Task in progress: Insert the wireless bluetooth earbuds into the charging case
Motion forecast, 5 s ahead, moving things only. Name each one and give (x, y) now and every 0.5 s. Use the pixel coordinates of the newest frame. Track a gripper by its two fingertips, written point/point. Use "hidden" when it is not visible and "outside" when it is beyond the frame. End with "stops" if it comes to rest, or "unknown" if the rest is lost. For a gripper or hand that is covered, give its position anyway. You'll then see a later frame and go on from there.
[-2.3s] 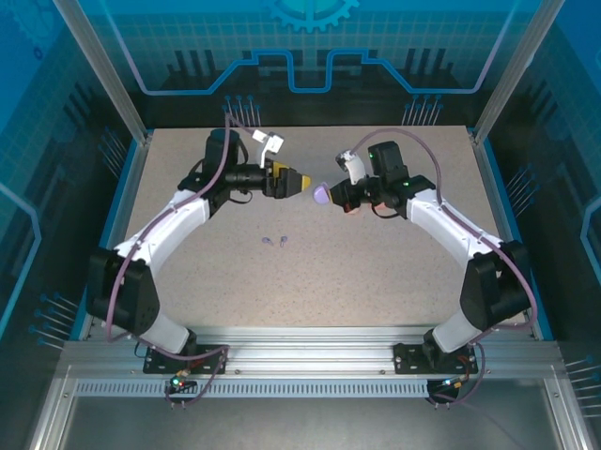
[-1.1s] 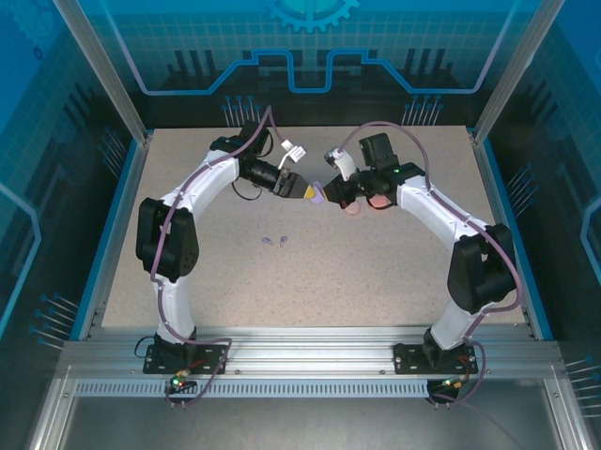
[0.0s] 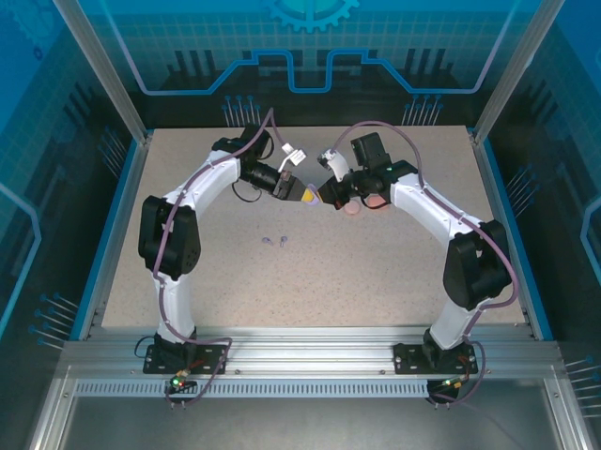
purple charging case: (312, 195) (300, 196) (267, 183) (234, 170) (219, 164) (217, 165) (217, 165) (218, 165) (238, 170) (277, 180) (309, 187)
robot's left gripper: (310, 199)/(311, 200) (298, 200)/(300, 200) (266, 187)/(269, 188) (232, 172)/(236, 172) (220, 170)/(224, 170) (218, 170)/(222, 170) (218, 170)/(222, 170) (219, 170)/(222, 170) (228, 170)/(231, 171) (281, 189)/(284, 193) (307, 191)/(311, 195)
robot's right gripper: (318, 194)/(318, 194) (322, 193)/(332, 187) (303, 222)/(316, 217) (274, 233)/(285, 227) (262, 241)/(272, 234) (262, 243)/(271, 236) (264, 242)/(270, 237) (265, 241)/(269, 238) (274, 199)/(279, 196) (322, 160)/(328, 158) (334, 159)/(340, 157)

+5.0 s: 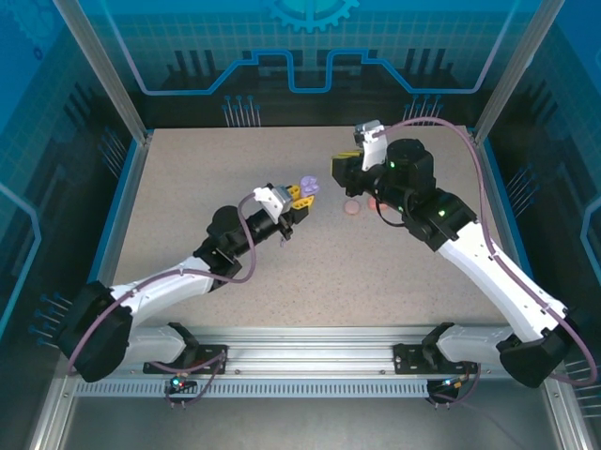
purple charging case: (309, 187) (313, 177) (317, 169) stops
robot's left gripper: (307, 191)/(311, 196) (315, 177)/(319, 181) stops
robot's right gripper: (334, 159)/(340, 156) (327, 159)/(333, 156) (320, 161)/(326, 158) (317, 163)/(323, 160) (318, 165)/(324, 162) (317, 169)/(322, 166) (322, 160)/(327, 158) (317, 162)/(321, 160) stops

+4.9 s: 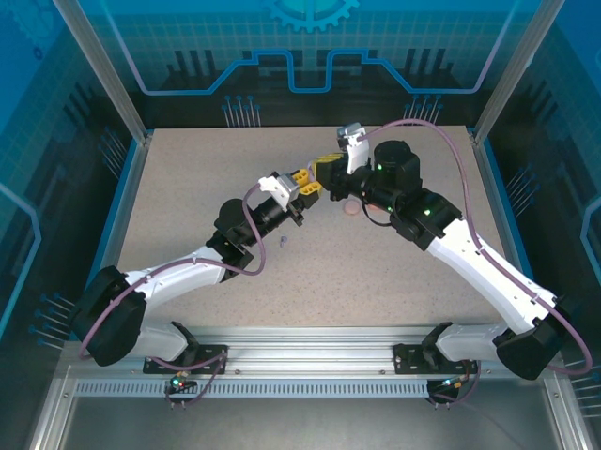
purple charging case: (316, 170) (316, 170) (313, 169) (306, 166) (268, 158) (239, 154) (230, 155) (224, 157) (218, 158) (219, 160) (223, 163)
purple earbud: hidden hidden hidden (301, 166) (264, 159) (235, 155) (225, 156) (219, 158) (213, 159) (215, 161) (218, 164)
robot's left gripper: (317, 175)/(321, 179) (317, 175)/(321, 180) (316, 174)/(320, 178) (310, 171)/(315, 175) (269, 163)/(274, 166) (240, 160)/(245, 163) (230, 162)/(236, 164) (223, 163)/(228, 165) stops
robot's right gripper: (316, 163)/(319, 161) (315, 166)/(318, 164) (306, 169)/(319, 162) (329, 147)/(351, 140) (332, 183)/(354, 185) (298, 222)/(317, 225) (283, 234)/(299, 235) (278, 237)/(291, 238) (280, 238)/(290, 239) (281, 238)/(287, 239) (286, 240)/(291, 240)

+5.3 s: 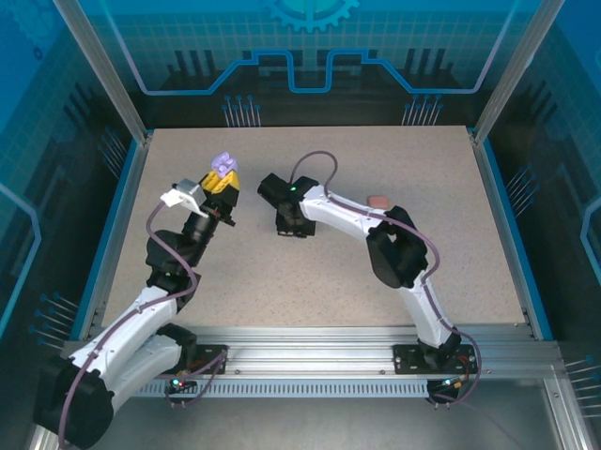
purple charging case: (224, 164) (239, 168) (257, 169) (273, 166) (282, 163) (284, 161) (284, 162) (285, 163) (285, 163) (285, 160) (291, 157)
purple earbud: (220, 165) (235, 170) (253, 171) (270, 168) (278, 165) (280, 163) (281, 164) (282, 165) (281, 165) (281, 162) (287, 159)
robot's left gripper: (226, 170)/(231, 172) (239, 174)/(243, 177) (257, 175)/(261, 178) (273, 173)/(277, 176) (282, 168)/(286, 172) (283, 166)/(287, 170) (284, 166)/(287, 170) (285, 167)/(289, 171) (285, 167)/(289, 171) (284, 165)/(287, 169) (286, 162)/(290, 166)
robot's right gripper: (294, 232)/(298, 233) (309, 204)/(313, 205) (310, 156)/(315, 156) (306, 134)/(311, 134) (295, 136)/(301, 135) (288, 149)/(293, 149) (288, 150)/(293, 150) (288, 152)/(293, 152) (289, 156)/(294, 156) (287, 153)/(310, 153) (327, 142)/(352, 145)

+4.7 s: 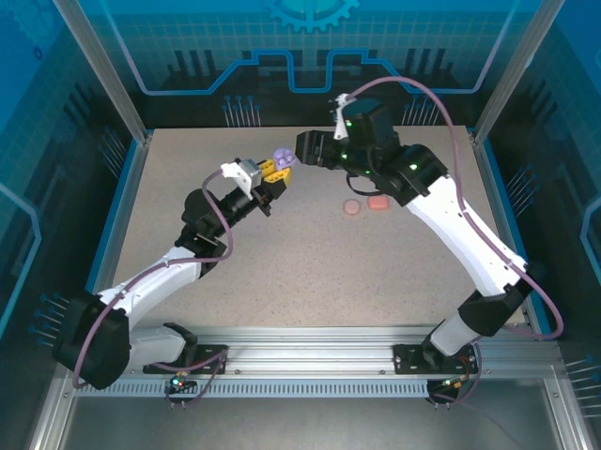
purple charging case: (285, 158) (295, 157) (323, 169) (332, 171) (334, 169) (334, 172) (330, 174) (320, 189) hidden hidden hidden
purple earbud: (281, 160) (291, 158) (319, 170) (328, 172) (330, 170) (332, 172) hidden hidden hidden hidden hidden
purple earbud: (289, 160) (300, 157) (327, 169) (336, 172) (339, 170) (341, 172) hidden hidden hidden hidden hidden
robot's left gripper: (283, 164)/(287, 168) (294, 162)/(298, 166) (322, 175)/(325, 179) (330, 176)/(333, 180) (332, 173)/(335, 177) (332, 173)/(335, 177) (328, 172)/(331, 176) (317, 192)/(320, 193) (318, 212)/(321, 212) (315, 215)/(318, 213) (300, 218)/(311, 213)
robot's right gripper: (301, 143)/(326, 145) (340, 143)/(365, 148) (346, 124)/(367, 129) (332, 136)/(338, 137) (322, 148)/(327, 148) (329, 157)/(332, 157) (352, 142)/(366, 146) (366, 195)/(384, 202) (370, 199)/(388, 206) (374, 197)/(393, 204) (378, 195)/(397, 203)

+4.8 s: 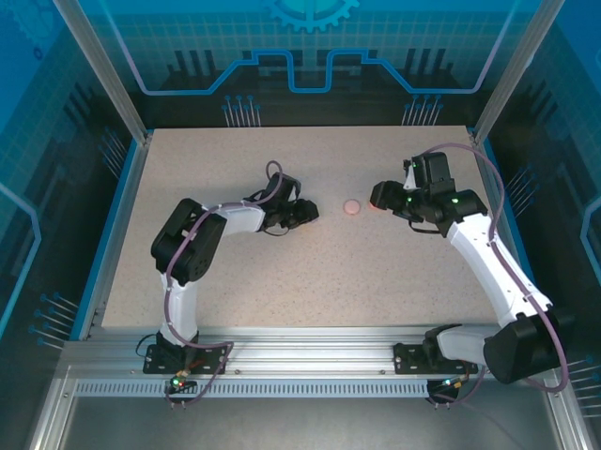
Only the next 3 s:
robot's left gripper: (307, 218)/(315, 215) (279, 211)/(299, 202) (226, 169)/(256, 163) (200, 167)/(236, 173) (198, 192)/(233, 198) (200, 215)/(233, 218) (201, 213)/(233, 216)
robot's right gripper: (375, 196)/(395, 204) (379, 191)/(402, 200) (392, 187)/(425, 200) (416, 183)/(450, 199) (412, 190)/(449, 196) (405, 205)/(441, 206) (393, 213)/(426, 211)

